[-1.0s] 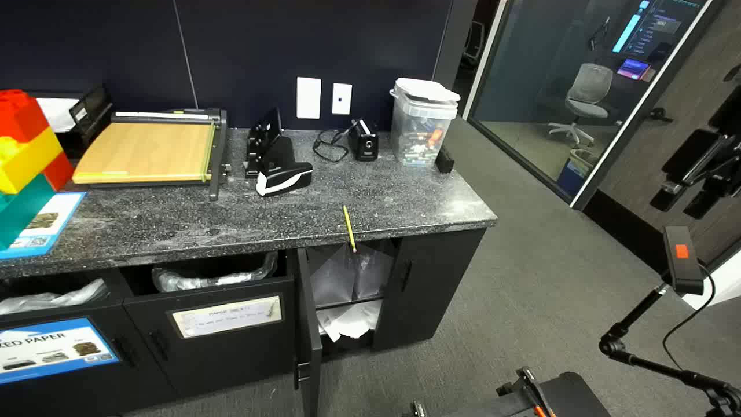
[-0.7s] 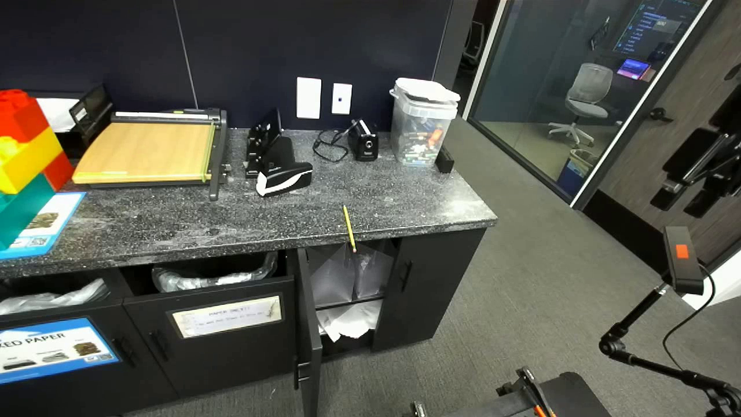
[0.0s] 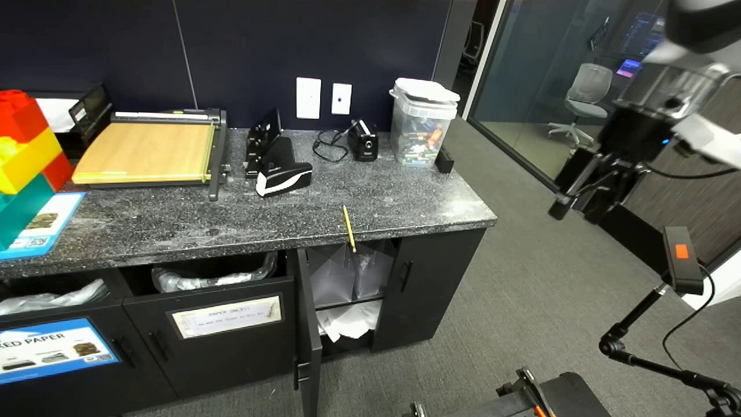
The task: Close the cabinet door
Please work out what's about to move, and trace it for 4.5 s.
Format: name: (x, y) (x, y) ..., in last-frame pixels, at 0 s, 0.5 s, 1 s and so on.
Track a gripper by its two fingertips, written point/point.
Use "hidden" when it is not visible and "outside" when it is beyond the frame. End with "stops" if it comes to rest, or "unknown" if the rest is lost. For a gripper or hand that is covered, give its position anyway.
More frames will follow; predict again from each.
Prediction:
black cabinet door: (308, 338) (308, 338) (308, 336) (310, 337) (311, 337) (314, 338) (336, 330) (340, 314) stops
gripper: (596, 221)/(561, 218) (457, 260)/(417, 270) (334, 315)/(286, 334) (281, 336)/(234, 349) (266, 335)/(225, 343) (281, 349)/(242, 356) (347, 349)/(313, 355) (397, 279)/(367, 283) (410, 281)/(377, 285) (425, 281)/(392, 282)

